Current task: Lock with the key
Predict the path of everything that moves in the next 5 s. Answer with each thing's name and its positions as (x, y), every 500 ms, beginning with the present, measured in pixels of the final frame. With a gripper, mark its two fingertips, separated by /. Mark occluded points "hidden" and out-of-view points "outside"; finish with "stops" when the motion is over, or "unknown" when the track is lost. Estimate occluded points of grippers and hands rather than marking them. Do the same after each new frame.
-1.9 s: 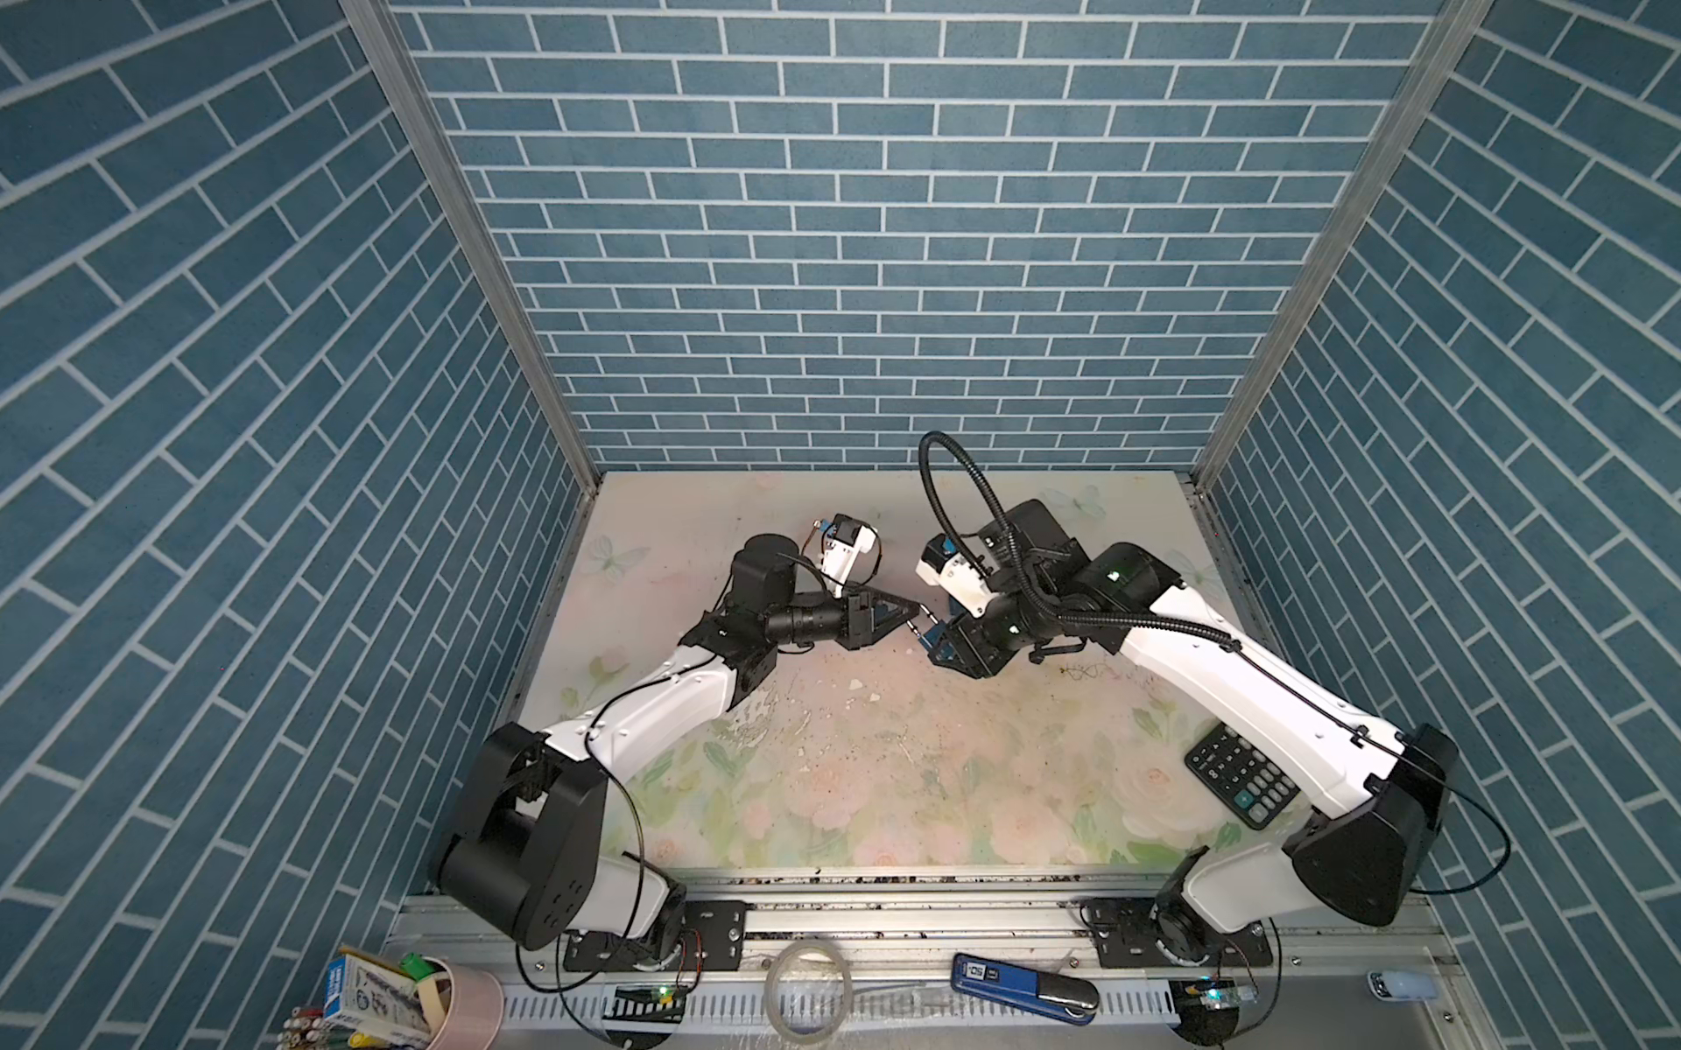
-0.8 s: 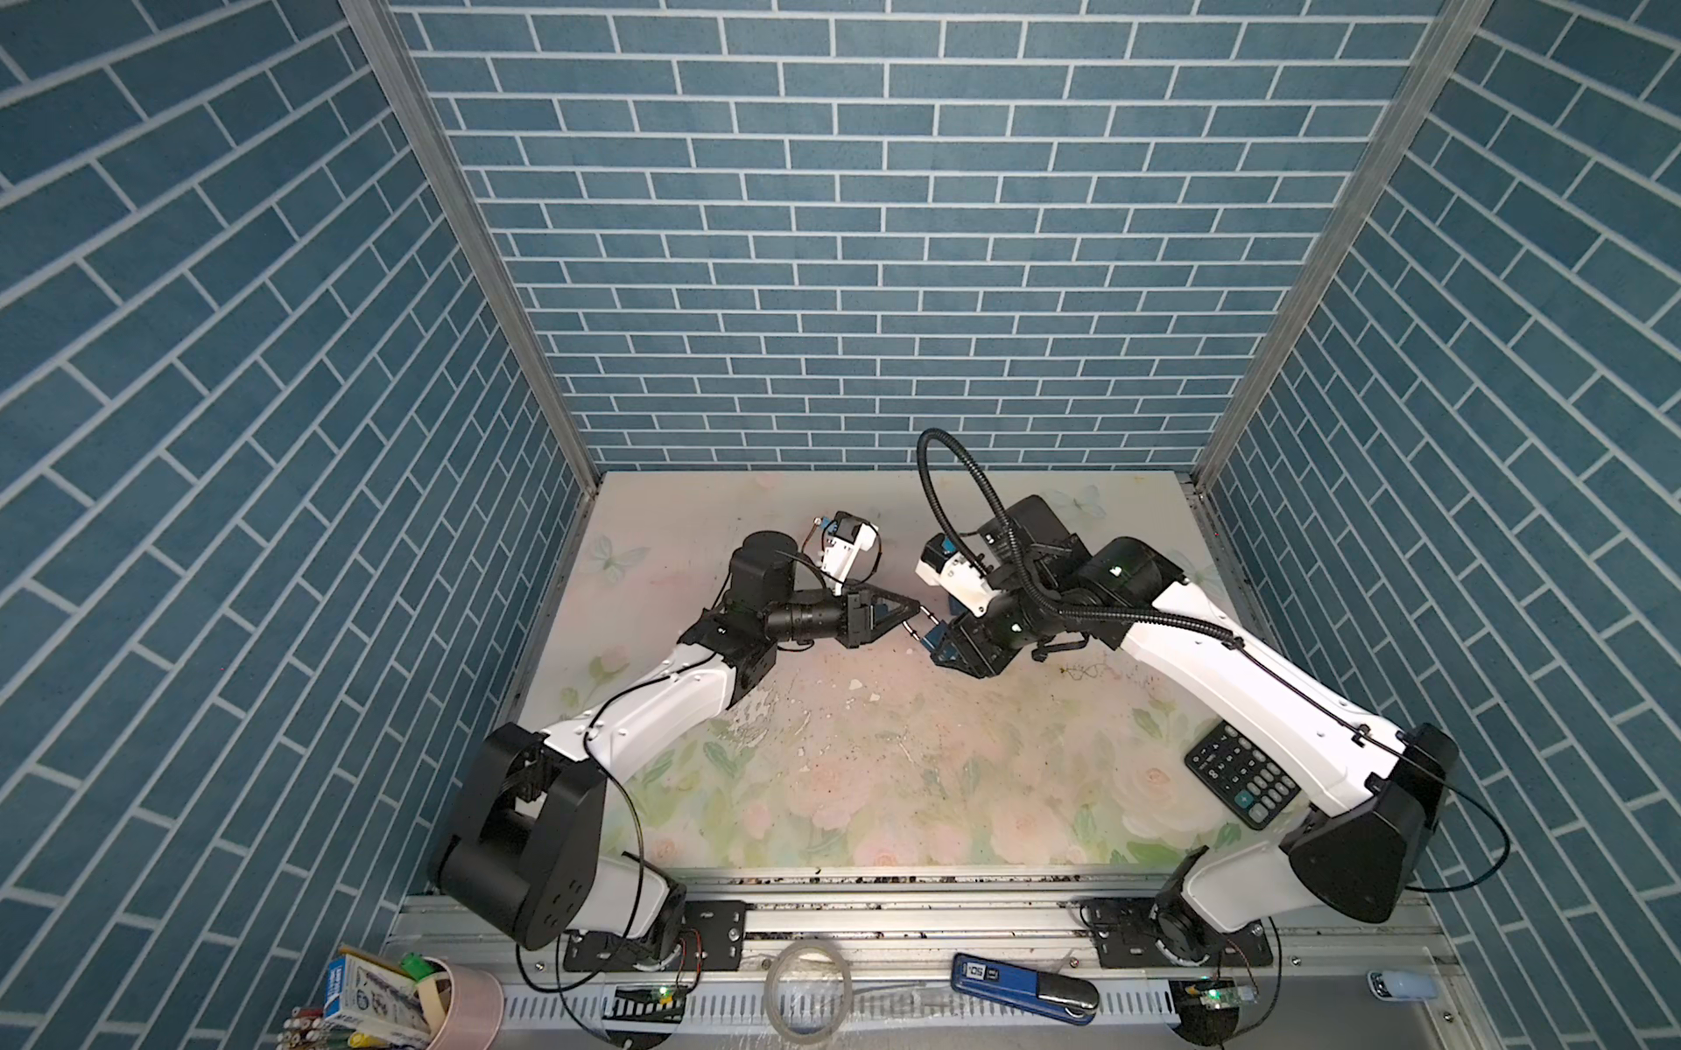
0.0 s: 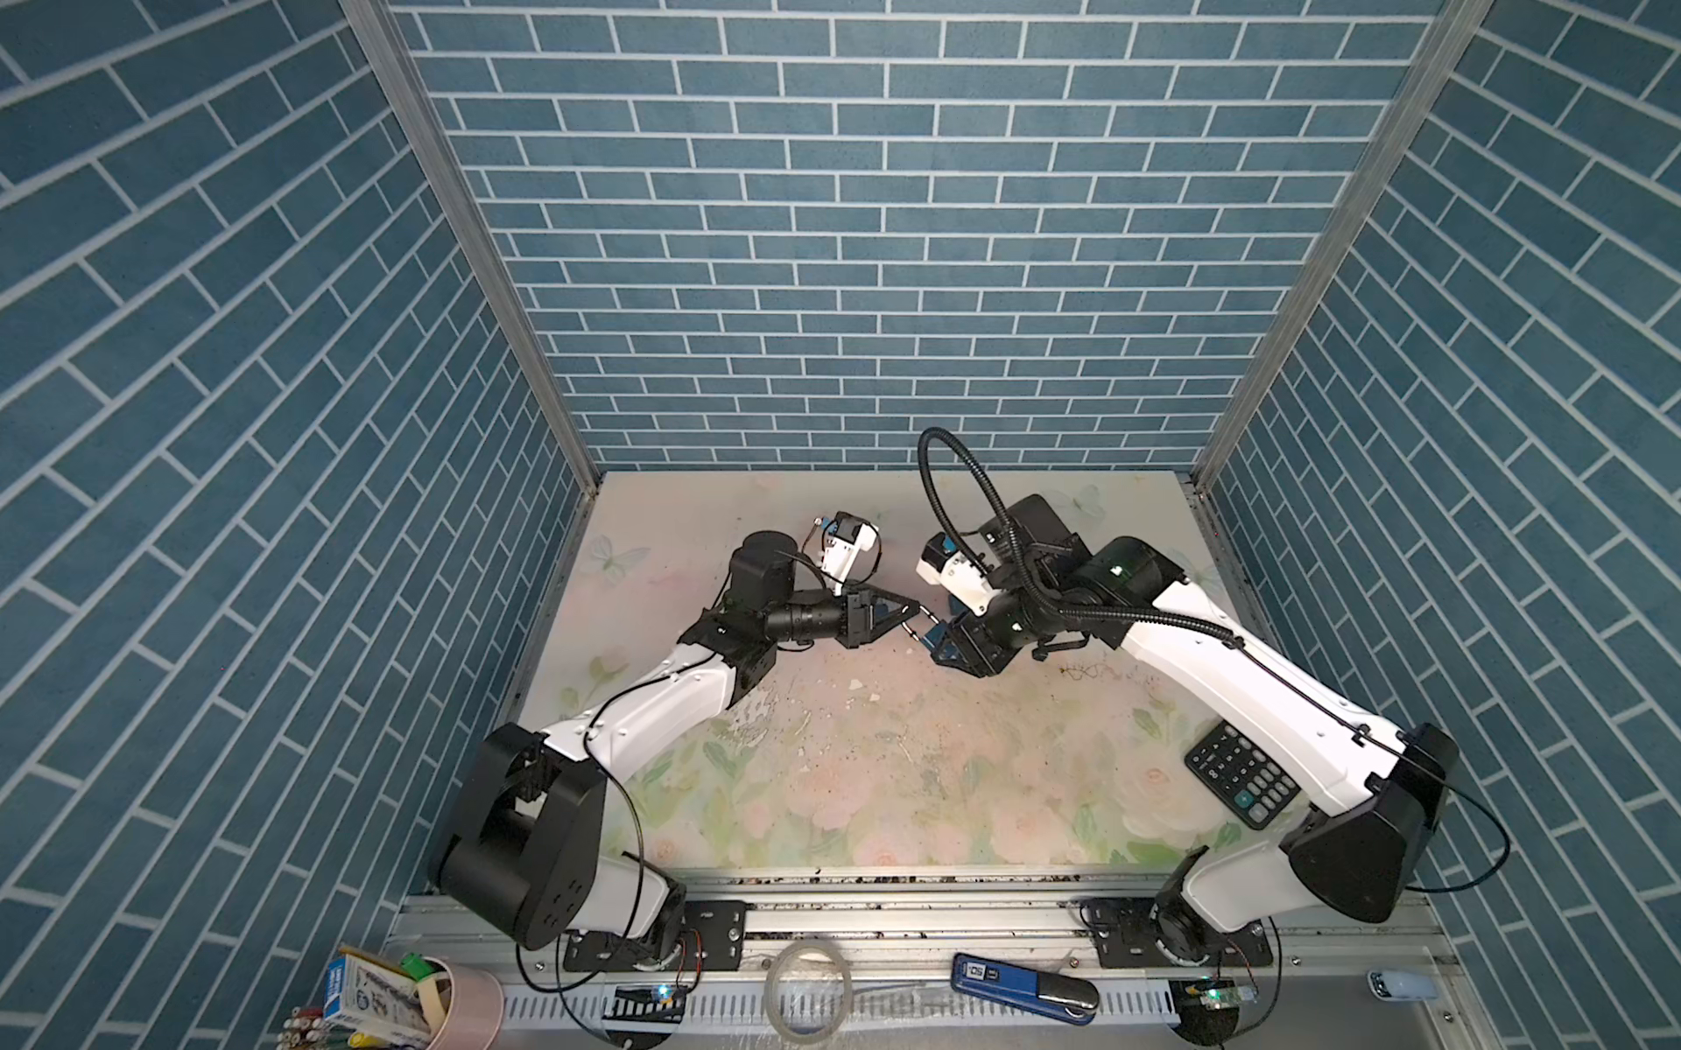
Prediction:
blue padlock: (935, 635) (935, 630) (937, 621) (941, 609) (928, 591) (912, 573) (906, 562) (904, 556) stops
robot's left gripper: (913, 605)/(918, 608) (917, 604)/(919, 605) (921, 593)/(923, 594) (921, 584)/(924, 584) (914, 577)/(916, 577) (896, 539)/(899, 539) (884, 544)/(887, 542) (876, 539)/(879, 536) stops
robot's right gripper: (936, 657)/(955, 638) (936, 657)/(955, 637) (941, 644)/(961, 624) (943, 636)/(964, 616) (955, 624)/(980, 604) (982, 624)/(1010, 614) (945, 602)/(967, 593) (922, 597)/(942, 586) (900, 583)/(917, 570) (891, 579)/(903, 566) (893, 578)/(898, 573)

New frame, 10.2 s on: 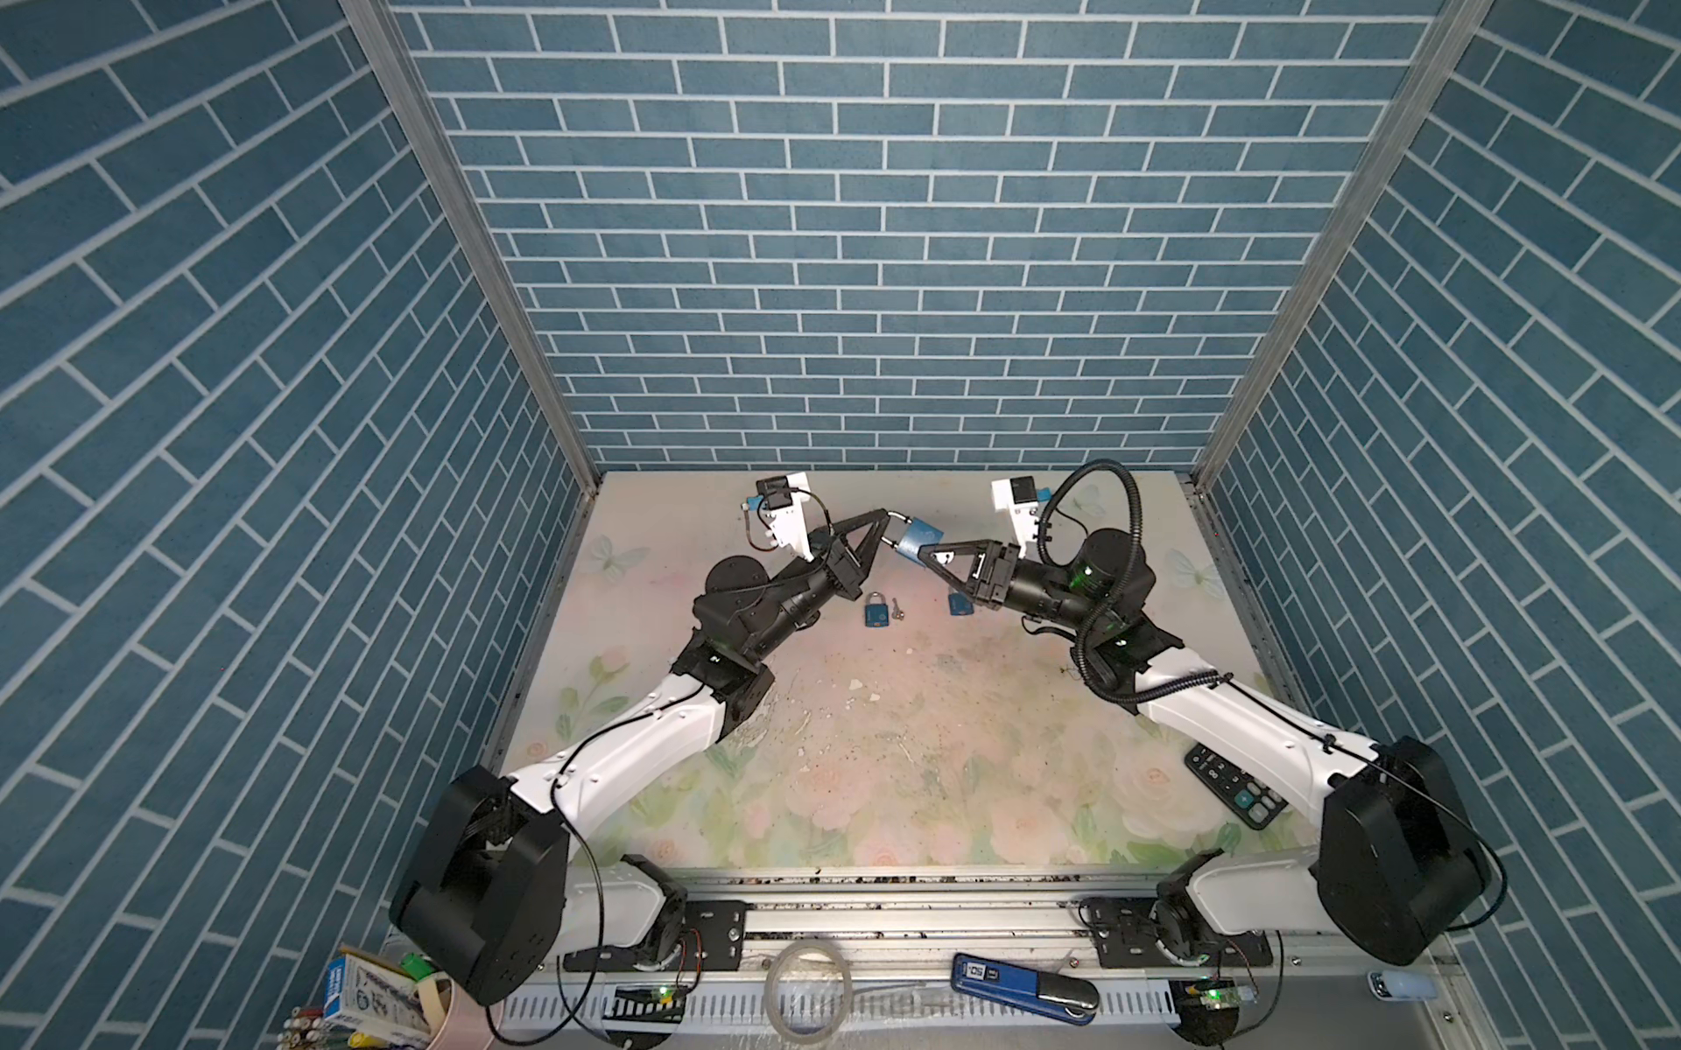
blue padlock: (911, 535) (915, 531) (919, 535) (921, 543) (917, 555) (914, 564) (916, 576) (921, 594) stops
robot's left gripper: (891, 520)/(893, 521) (893, 517)/(896, 518) (899, 525)/(902, 525) (902, 526)/(906, 527) (905, 548)/(908, 549) (902, 558)/(905, 558) (905, 571)/(907, 571) (905, 586)/(907, 585) (918, 587)/(920, 586) stops
robot's right gripper: (917, 552)/(917, 554) (915, 546)/(916, 548) (923, 553)/(924, 554) (924, 558)/(925, 558) (921, 572)/(922, 572) (920, 581)/(921, 580) (928, 582)/(932, 582) (960, 590)/(965, 590) stops

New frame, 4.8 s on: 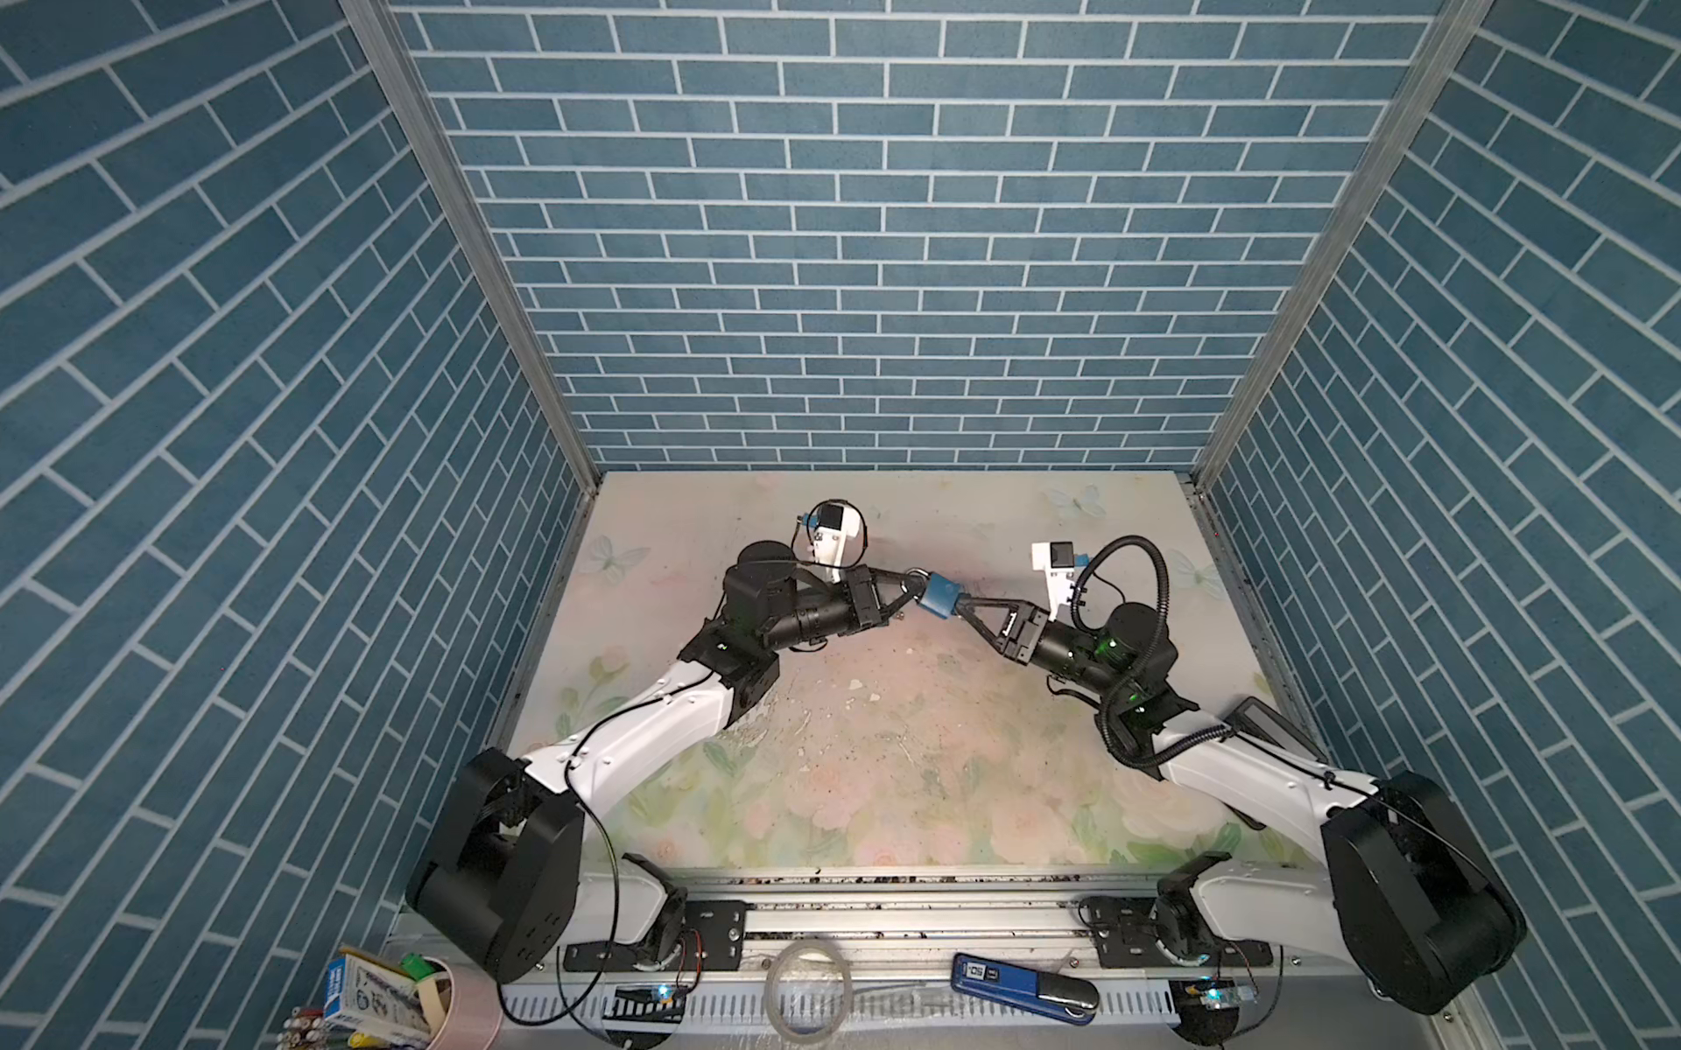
blue padlock: (935, 593) (933, 592) (934, 590) (936, 591) (938, 609) (940, 626) (921, 662) (906, 689) (911, 693) (923, 692) (935, 685)
small silver key: (959, 606) (959, 605) (960, 603) (969, 606) (1005, 631) (1041, 657) (1059, 685) (1056, 703) (1045, 706) stops
robot's left gripper: (921, 584)/(923, 583) (921, 584)/(923, 584) (922, 580)/(924, 579) (922, 584)/(924, 583) (926, 582)/(928, 581) (934, 599)/(936, 598) (909, 649)/(911, 648) (899, 680)/(902, 680) (909, 678)/(912, 678) (917, 683)/(920, 682) (933, 671)/(936, 671)
robot's right gripper: (959, 602)/(961, 603) (958, 599)/(959, 600) (957, 600)/(957, 601) (963, 605)/(963, 605) (1006, 623)/(1006, 623) (1042, 658)/(1042, 659) (1073, 701)/(1074, 701) (1065, 710)/(1066, 711) (1054, 714)/(1055, 715) stops

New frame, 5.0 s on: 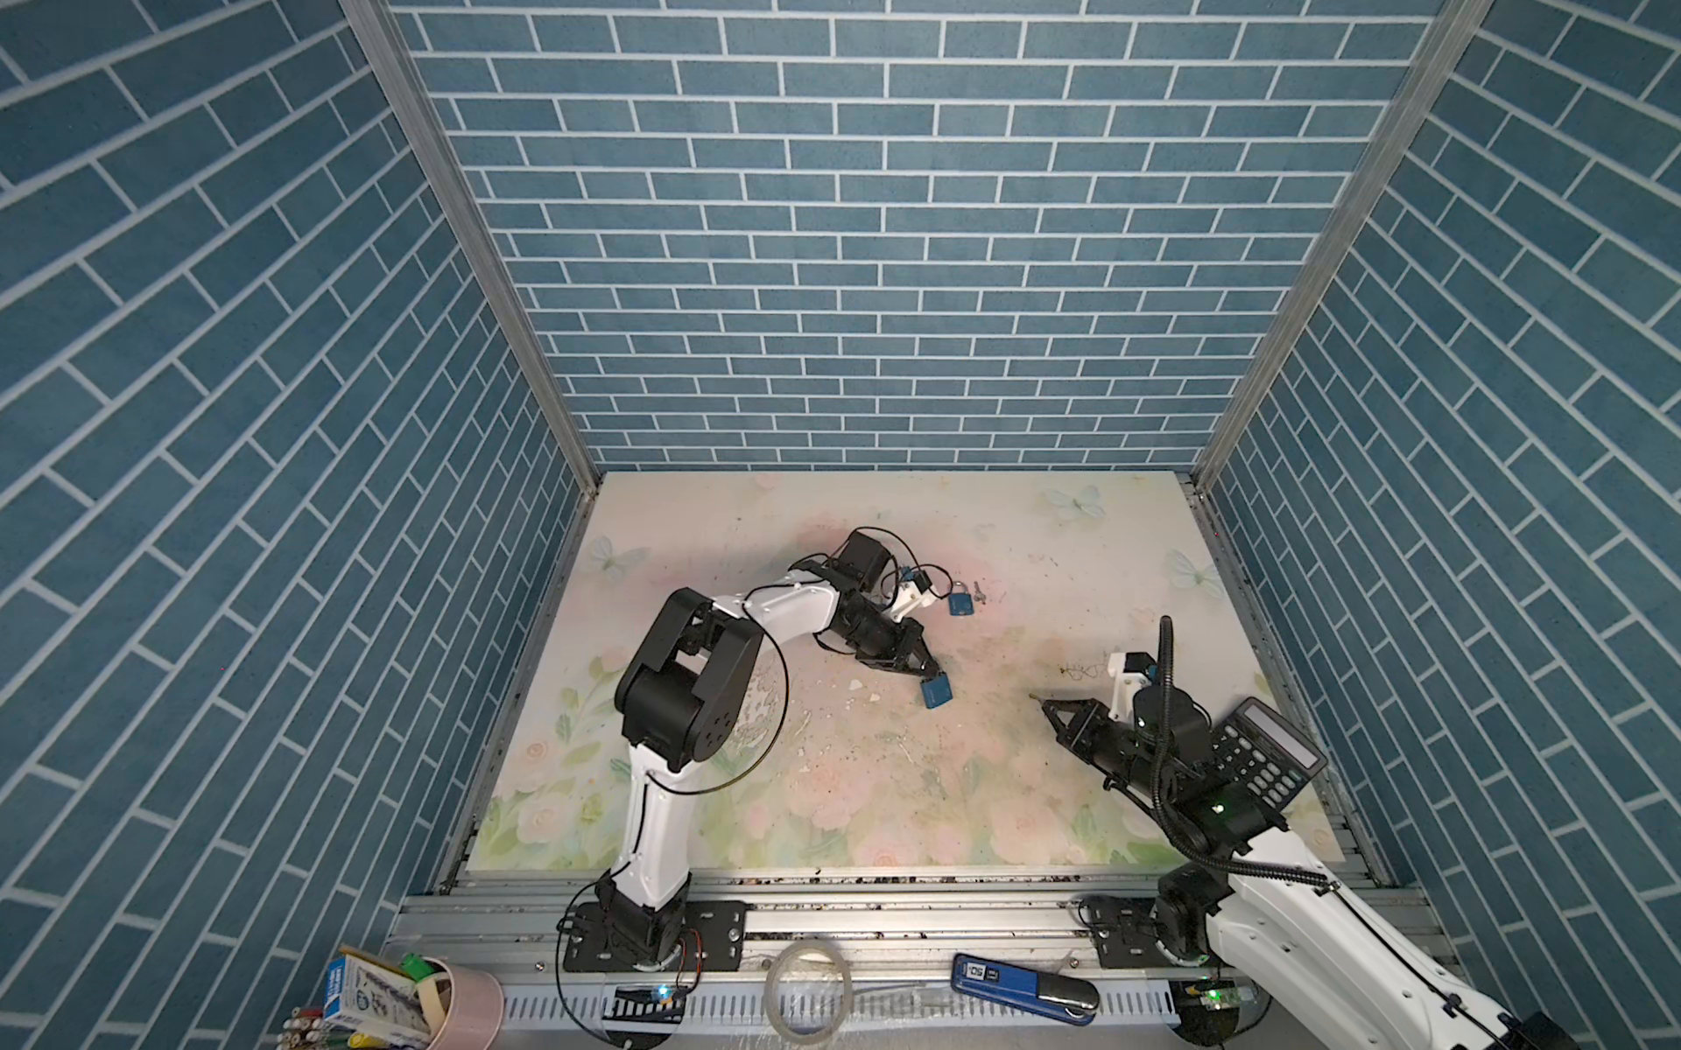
blue padlock: (935, 685) (946, 659) (946, 638) (922, 635) (851, 612) (817, 604) (801, 604) (799, 609) stops
small silver key: (1038, 698) (1038, 690) (1038, 688) (1032, 688) (1024, 682) (1017, 664) (1014, 655) (1013, 653) (1011, 651) (1008, 648) (992, 631)
robot's left gripper: (933, 671)/(936, 671) (946, 645)/(948, 645) (945, 625)/(948, 625) (921, 622)/(923, 622) (851, 595)/(853, 595) (813, 577)/(815, 577) (798, 589)/(800, 589) (798, 595)/(800, 595) (800, 598)/(802, 598) (793, 608)/(799, 607) (784, 599)/(796, 598)
robot's right gripper: (1046, 705)/(1047, 706) (1047, 699)/(1048, 699) (1046, 697)/(1047, 697) (1042, 695)/(1043, 695) (1035, 690)/(1035, 691) (1026, 663)/(1026, 664) stops

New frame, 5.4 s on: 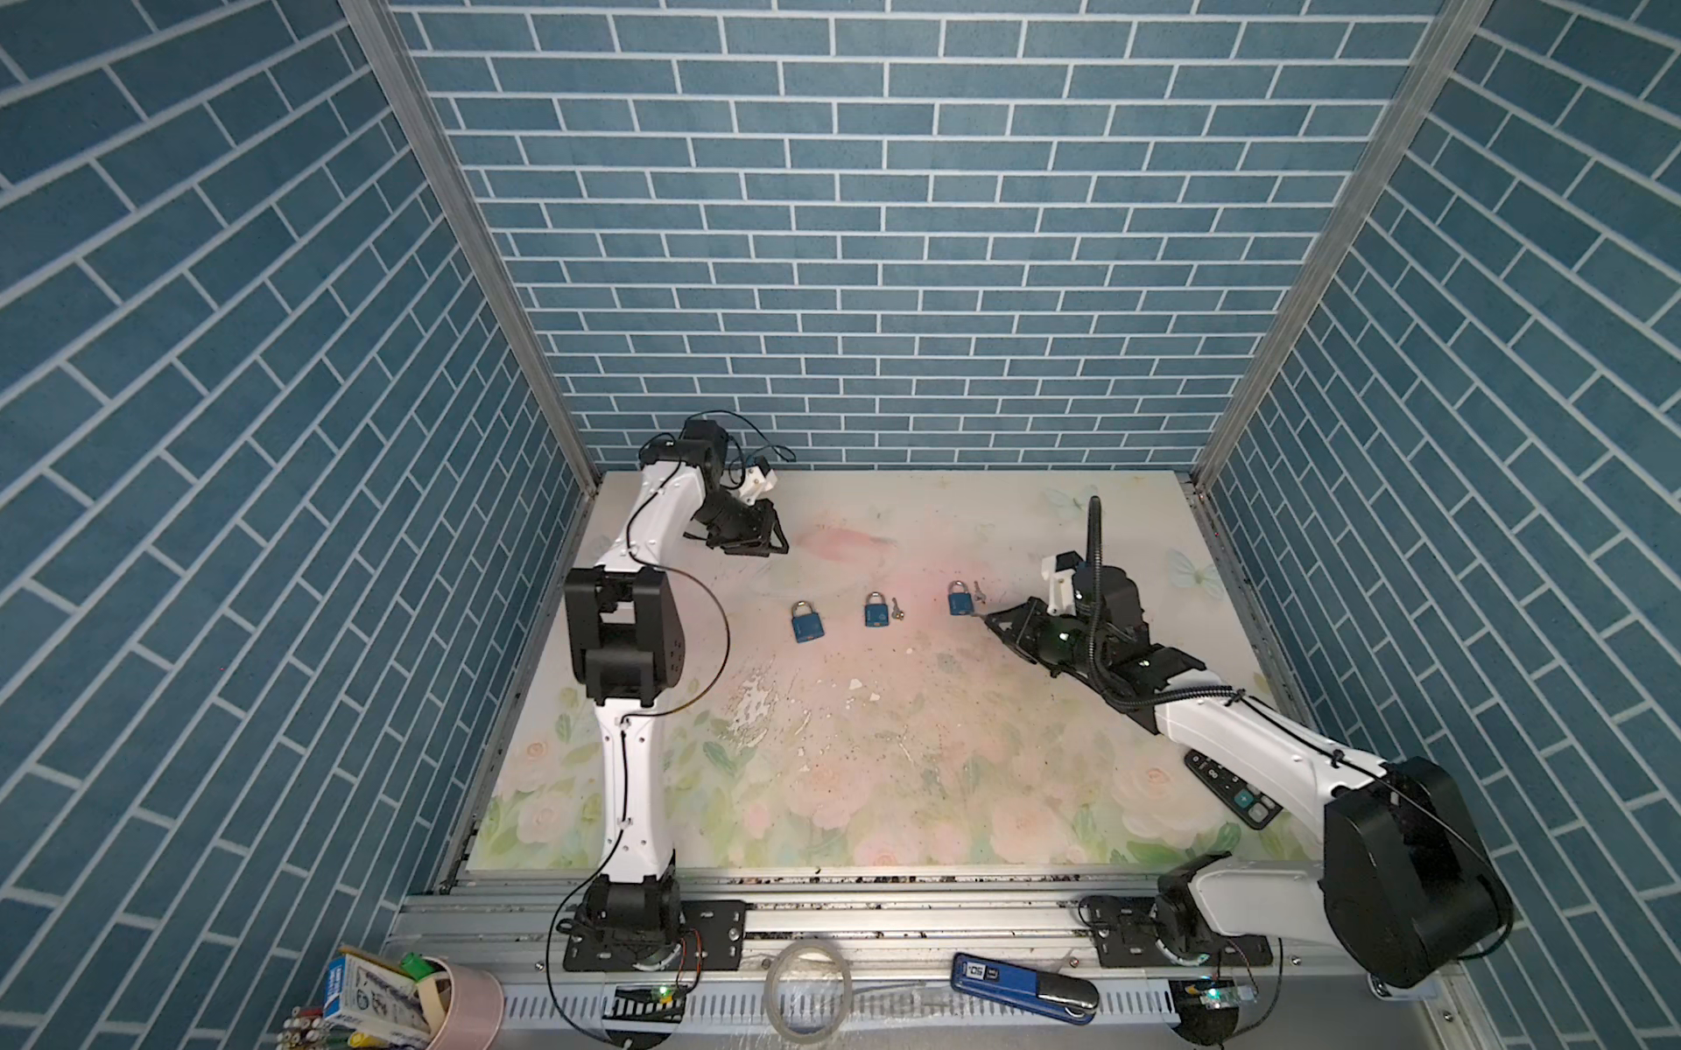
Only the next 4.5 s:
small silver key: (980, 617) (893, 564) (835, 528) (806, 577) hidden hidden hidden hidden hidden hidden
robot's left gripper: (771, 552)/(788, 549) (742, 531)/(766, 522) (708, 548)/(743, 535) (685, 604)/(743, 584) (683, 636)/(740, 613) (673, 638)/(732, 613) stops
robot's right gripper: (986, 621)/(988, 621) (901, 568)/(903, 569) (841, 533)/(842, 533) (815, 579)/(816, 579) (837, 614)/(838, 615) (833, 608)/(834, 609) (833, 612)/(834, 612) (833, 620)/(835, 621) (827, 616)/(838, 623) (825, 609)/(843, 621)

